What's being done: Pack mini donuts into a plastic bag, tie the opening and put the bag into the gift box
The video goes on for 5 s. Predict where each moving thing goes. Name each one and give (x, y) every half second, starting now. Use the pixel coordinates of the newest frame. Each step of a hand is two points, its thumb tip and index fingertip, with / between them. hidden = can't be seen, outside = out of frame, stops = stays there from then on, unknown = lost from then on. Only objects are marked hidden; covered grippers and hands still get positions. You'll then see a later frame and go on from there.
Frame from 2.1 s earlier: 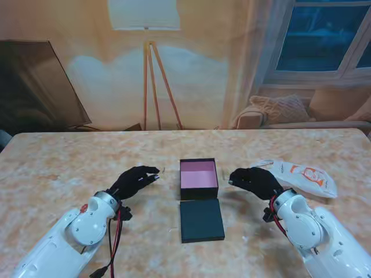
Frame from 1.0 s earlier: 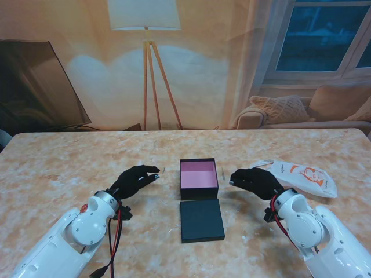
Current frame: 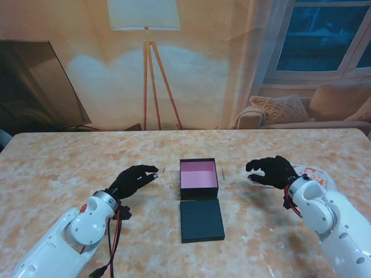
white plastic bag with orange logo: (296, 178) (296, 178) (296, 178) (296, 178) (297, 179) (298, 180) (299, 181) (297, 182) (292, 182) (284, 181) (276, 177)
right hand: (249, 177)/(248, 169) (258, 178)/(253, 167) (266, 180)/(260, 167) (270, 181)/(264, 169) (271, 181)/(265, 169) (271, 182)/(266, 171) (270, 181)/(267, 172) (268, 175)/(267, 167) (265, 169)/(264, 160) (264, 164)/(260, 157) (264, 159)/(257, 156)

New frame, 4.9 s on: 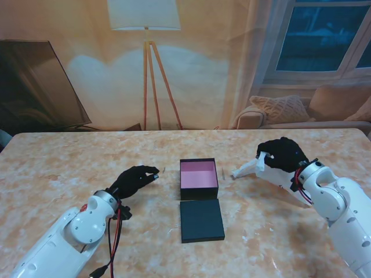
white plastic bag with orange logo: (278, 177) (268, 175) (256, 175) (251, 174) (249, 174) (250, 175) (250, 175) (247, 175) (241, 176) stops
left hand: (157, 176)/(159, 171) (157, 176)/(159, 171) (162, 175)/(165, 170) (183, 173)/(182, 157) (204, 172)/(200, 152) (215, 174)/(212, 155) (215, 175)/(217, 164) (211, 175)/(215, 166) (207, 179)/(208, 171) (201, 172)/(202, 163) (209, 178)/(216, 171)
right hand: (264, 159)/(257, 156) (263, 156)/(255, 153) (263, 154)/(253, 152) (258, 154)/(248, 152) (256, 153)/(247, 151) (256, 153)/(247, 150) (257, 152)/(247, 149) (258, 149)/(248, 145) (255, 149)/(245, 145) (251, 151)/(241, 148) (250, 152)/(240, 149)

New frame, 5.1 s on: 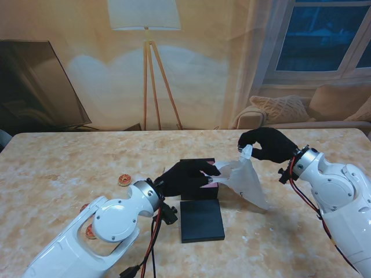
white plastic bag with orange logo: (240, 178) (241, 178) (243, 178) (244, 179) (245, 180) (246, 182) (245, 183) (245, 183) (247, 182) (248, 182) (244, 183)
left hand: (211, 180)/(220, 173) (220, 180)/(225, 175) (222, 172)/(229, 169) (225, 172)/(231, 169) (228, 169)/(233, 166) (230, 167)/(235, 163) (231, 169)/(235, 164) stops

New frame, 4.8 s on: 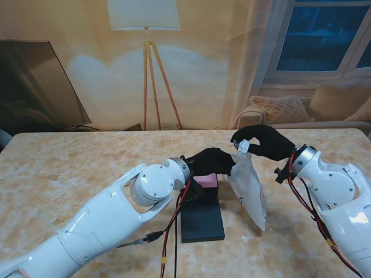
white plastic bag with orange logo: (245, 184) (242, 182) (241, 186) (240, 187) (242, 191) (244, 192) (242, 186) (246, 195) (245, 190) (242, 186) (237, 185)
left hand: (231, 170)/(236, 164) (232, 169)/(237, 162) (233, 174)/(239, 168) (231, 176)/(237, 170) (230, 179)/(237, 172) (229, 181)/(236, 173) (228, 176)/(233, 167) (230, 183)/(236, 174) (231, 179)/(238, 171) (230, 178)/(236, 169) (225, 177)/(231, 169)

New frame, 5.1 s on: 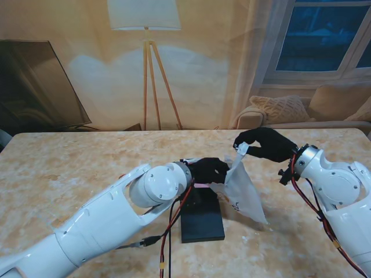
white plastic bag with orange logo: (237, 185) (235, 184) (231, 182) (230, 182) (230, 182) (229, 183) (229, 184) (229, 186) stops
left hand: (224, 177)/(230, 169) (224, 172)/(228, 166) (225, 164)/(227, 159) (213, 160)/(216, 154) (173, 157)/(176, 150) (149, 165)/(152, 156) (135, 174)/(141, 162) (124, 184)/(135, 168) (119, 189)/(132, 172) (121, 188)/(133, 173) (123, 188)/(132, 175)
right hand: (246, 149)/(236, 147) (246, 149)/(236, 146) (246, 149)/(236, 146) (245, 150)/(236, 146) (243, 151)/(233, 148) (242, 152)/(232, 149) (242, 154)/(231, 152) (242, 157)/(230, 154) stops

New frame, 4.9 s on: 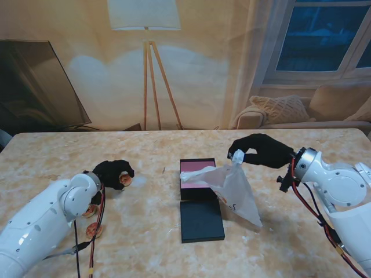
mini donut: (125, 180) (123, 181) (122, 183) (126, 186) (148, 192) (170, 198) (192, 196) (198, 180) (208, 174) (214, 173) (215, 174)
left hand: (123, 188)/(133, 175) (121, 189)/(129, 177) (121, 190)/(127, 179) (126, 193)/(131, 182) (148, 199)/(154, 188) (171, 206)/(179, 195) (192, 203)/(198, 191) (199, 183)/(204, 173) (209, 177)/(213, 167) (215, 174)/(218, 165) (216, 175)/(220, 166)

